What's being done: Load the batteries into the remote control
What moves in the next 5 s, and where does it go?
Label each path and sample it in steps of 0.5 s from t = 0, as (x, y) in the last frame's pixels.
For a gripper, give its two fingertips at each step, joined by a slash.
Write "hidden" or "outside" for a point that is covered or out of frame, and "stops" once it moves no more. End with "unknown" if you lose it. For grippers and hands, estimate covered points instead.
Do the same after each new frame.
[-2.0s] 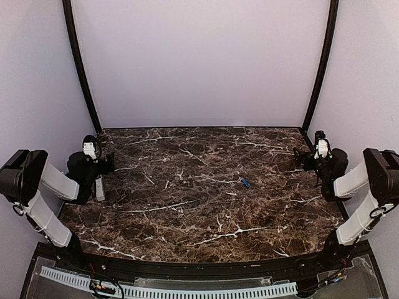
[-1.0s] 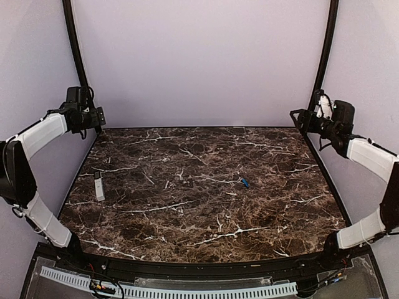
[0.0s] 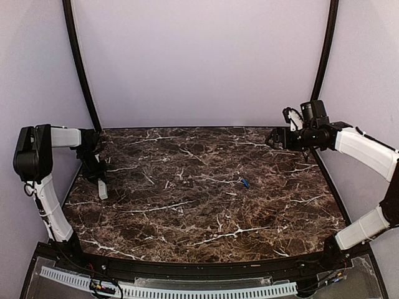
white remote control: (102, 186) (142, 118) (174, 118) (172, 121) (176, 129) (180, 124) (184, 110) (186, 107) (186, 96) (169, 97) (166, 94)
flat white battery cover: hidden hidden (175, 118) (174, 121) (177, 128) (181, 124) (184, 110) (186, 107) (186, 96) (169, 97) (179, 193)
robot's left gripper: (101, 185)/(106, 183) (141, 110)/(146, 110) (179, 116)/(180, 121) (177, 117)/(177, 124) (175, 123)/(174, 130) (168, 113)/(168, 119) (179, 101)/(179, 99) (182, 97)/(180, 95) (178, 91)/(176, 88) (161, 91)/(160, 88) (158, 87)/(157, 85)
robot's right gripper: (266, 141)/(285, 143) (232, 142)/(244, 133) (174, 148)/(174, 126) (166, 148)/(166, 141) (175, 160)/(176, 152) (188, 167)/(193, 133) (183, 151)/(197, 106) (180, 133)/(191, 105) (190, 109)/(195, 99) (196, 126)/(202, 111) (192, 137)/(205, 107)

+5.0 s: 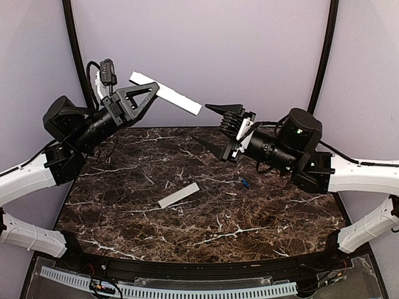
white remote control: (166, 93) (167, 113) (172, 133) (174, 137) (181, 153) (188, 191) (192, 203) stops
flat white battery cover: (179, 195) (192, 223) (195, 229) stops
robot's left gripper: (158, 87)/(157, 85) (158, 101)/(160, 104) (170, 125)/(170, 133) (170, 128)/(170, 136) (154, 118)/(167, 135) (115, 123)/(137, 121) (123, 130)/(146, 130) (129, 129)/(151, 130) (135, 131)/(156, 134) stops
robot's right gripper: (192, 137)/(205, 107) (193, 135)/(202, 93) (176, 151)/(178, 131) (176, 152)/(176, 143) (182, 160)/(183, 152) (196, 207)/(196, 201) (197, 208)/(197, 202) (199, 210)/(199, 197) (200, 166)/(208, 152) (231, 194)/(237, 187) (231, 198)/(234, 194)

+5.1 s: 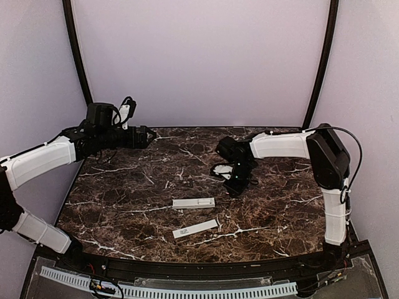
copper and white battery: (231, 194) (226, 193) (215, 194) (207, 199) stops
robot's right gripper: (232, 197)/(234, 194) (230, 197)/(230, 196) (206, 194)/(206, 193) (205, 198)/(206, 197) (205, 200)/(205, 197) (205, 201)/(206, 196) (204, 178)/(208, 170) (243, 174)/(251, 171) (241, 179)/(248, 176) (240, 174)/(247, 171) (243, 184)/(246, 183)

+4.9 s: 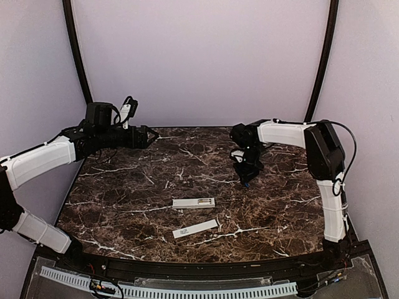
blue battery: (244, 183) hidden (251, 204) (248, 205) (247, 205) (247, 204) (247, 204) (247, 204) (244, 204) (203, 179) (194, 194)
robot's left gripper: (140, 134)/(158, 135) (140, 134)/(158, 135) (136, 130)/(155, 131) (134, 128)/(153, 129) (134, 128)/(153, 129) (134, 128)/(153, 130) (137, 132)/(154, 137) stops
robot's right gripper: (242, 184)/(246, 182) (247, 187)/(248, 187) (251, 203)/(252, 203) (248, 209)/(249, 209) (242, 201)/(255, 209) (214, 153)/(221, 145) (242, 208)/(236, 196) (247, 206)/(244, 200) (246, 207)/(246, 206) (204, 180)/(204, 179) (194, 198)/(194, 197)

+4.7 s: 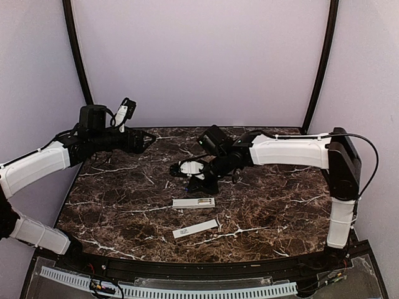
blue battery: (190, 189) (197, 198) (200, 200) (202, 200) (204, 201) stops
robot's right gripper: (190, 191)/(189, 190) (197, 201)/(197, 200) (201, 201)/(201, 200) (202, 202)/(202, 201) (204, 203)/(204, 201) (206, 203)/(205, 199) (206, 202)/(206, 200) (210, 203)/(209, 198) (211, 203)/(210, 199) stops

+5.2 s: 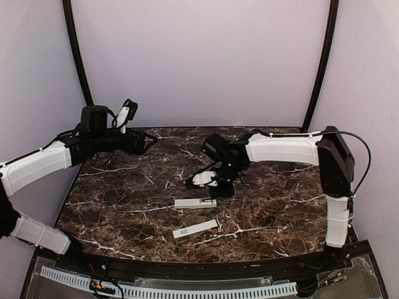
blue battery: (208, 198) (228, 214) (239, 223) (241, 220) (222, 206) (209, 198) (205, 197) (205, 199) (206, 202) stops
robot's right gripper: (212, 198)/(212, 197) (236, 216)/(236, 214) (244, 226)/(245, 221) (238, 222)/(239, 219) (230, 215)/(230, 215) (198, 190)/(198, 189) (200, 195)/(200, 194) (202, 200)/(202, 200) (204, 202)/(204, 201) (206, 204)/(205, 201) (202, 195)/(202, 190)

